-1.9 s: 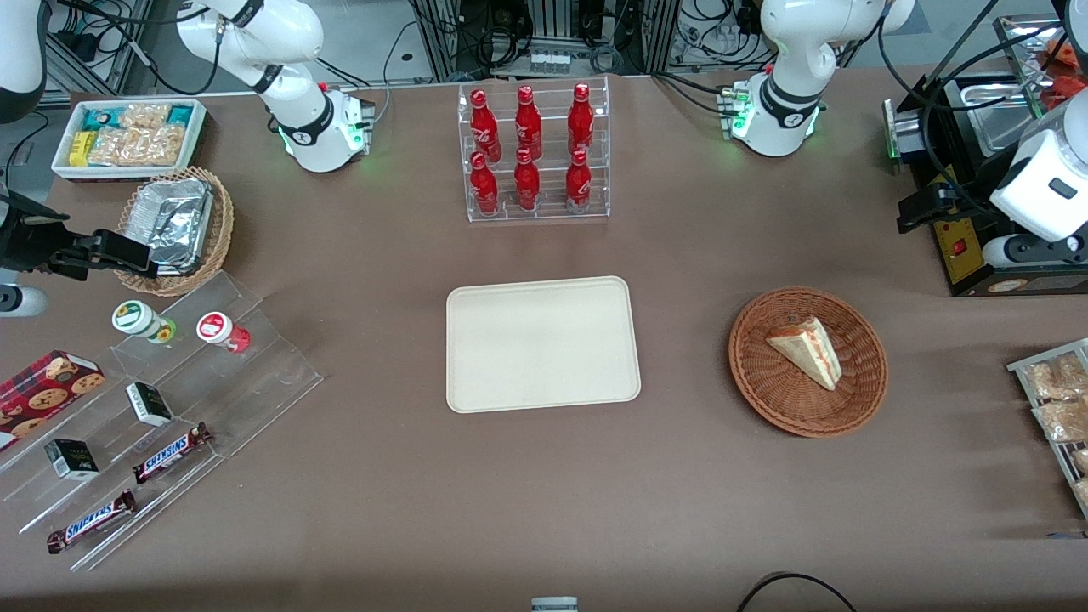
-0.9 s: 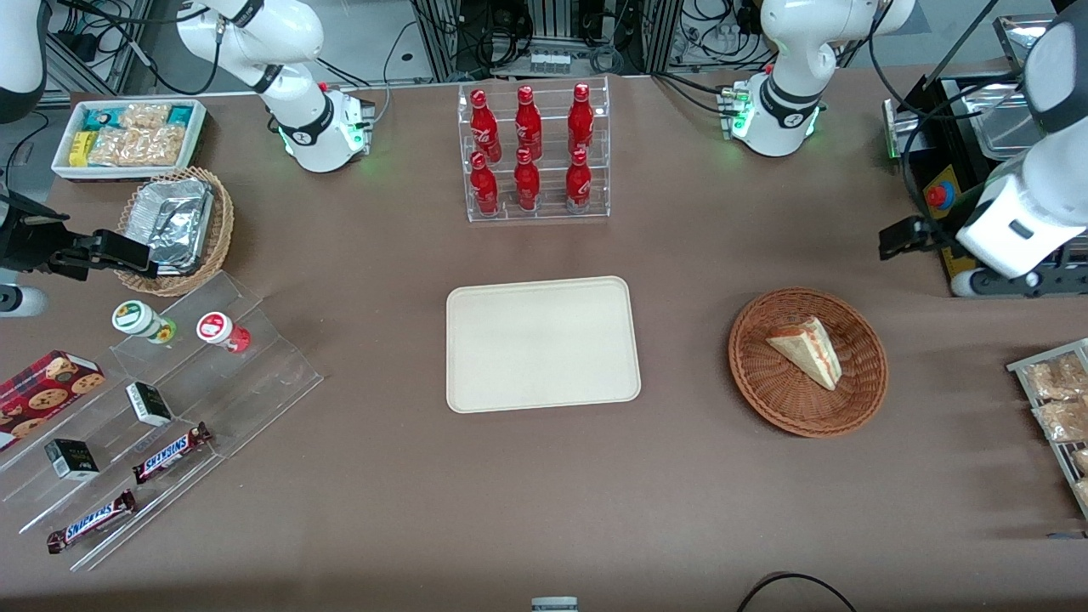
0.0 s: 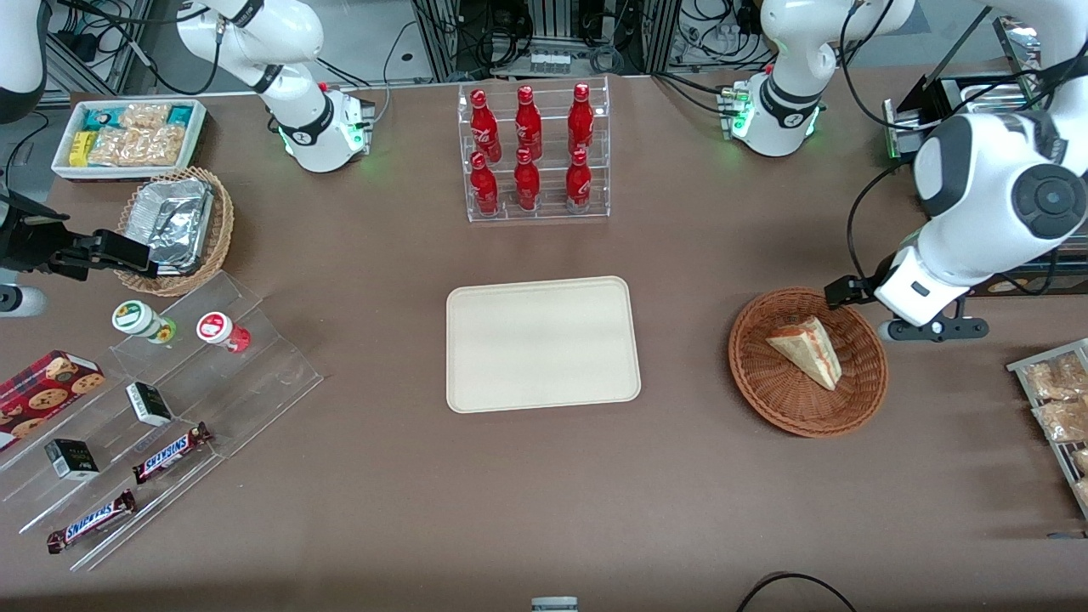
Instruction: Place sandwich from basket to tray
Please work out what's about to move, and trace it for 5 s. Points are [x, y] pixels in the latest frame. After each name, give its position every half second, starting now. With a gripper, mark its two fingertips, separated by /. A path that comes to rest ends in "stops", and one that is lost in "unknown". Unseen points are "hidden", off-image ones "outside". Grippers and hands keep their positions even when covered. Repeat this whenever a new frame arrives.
triangular sandwich: [809, 350] [809, 350] [809, 350] [809, 350] [809, 350] [809, 350] [809, 350] [809, 344] [759, 338] [686, 339] [613, 338]
gripper: [832, 306]/[887, 304] [818, 323]/[867, 314] [809, 343]/[847, 316] [804, 350]/[835, 318] [796, 351]/[826, 319] [793, 354]/[822, 324] [798, 344]/[809, 333] [802, 333]/[811, 325] [756, 320]/[763, 316] [681, 311]/[688, 308] [604, 312]/[612, 310]

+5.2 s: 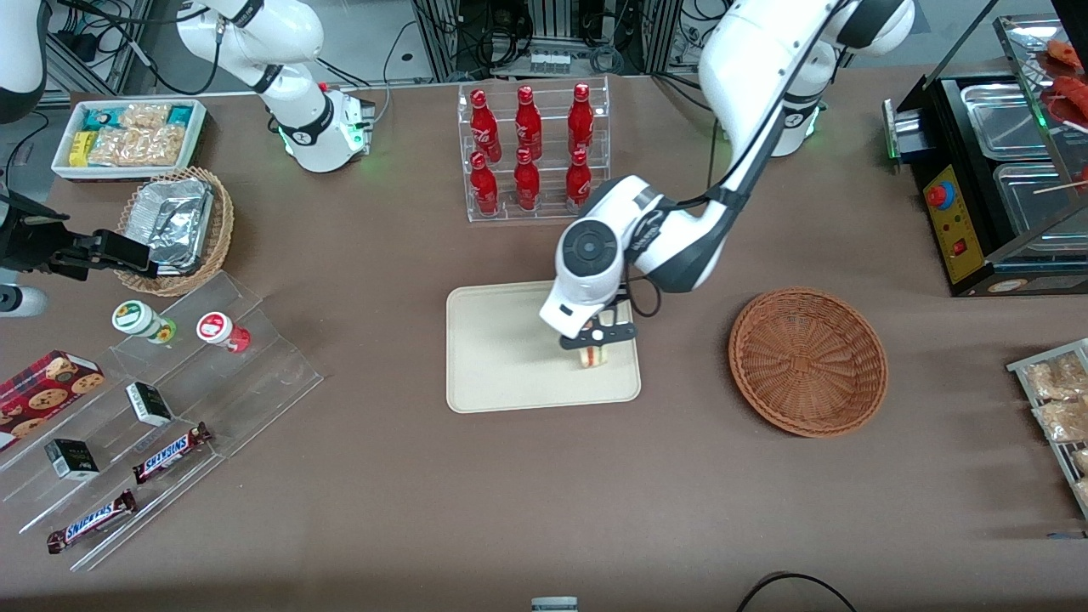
triangular sandwich: [590, 337] [556, 335] [551, 339] [547, 342] stops
gripper: [586, 310]/[594, 309] [552, 312]/[560, 311] [549, 317]/[557, 316] [543, 322]/[550, 321] [546, 327]/[553, 325] [541, 329]/[554, 326] [523, 333]/[567, 324] [516, 329]/[564, 320] [526, 336]/[578, 326] [585, 335]/[642, 332] [680, 328]/[739, 331]

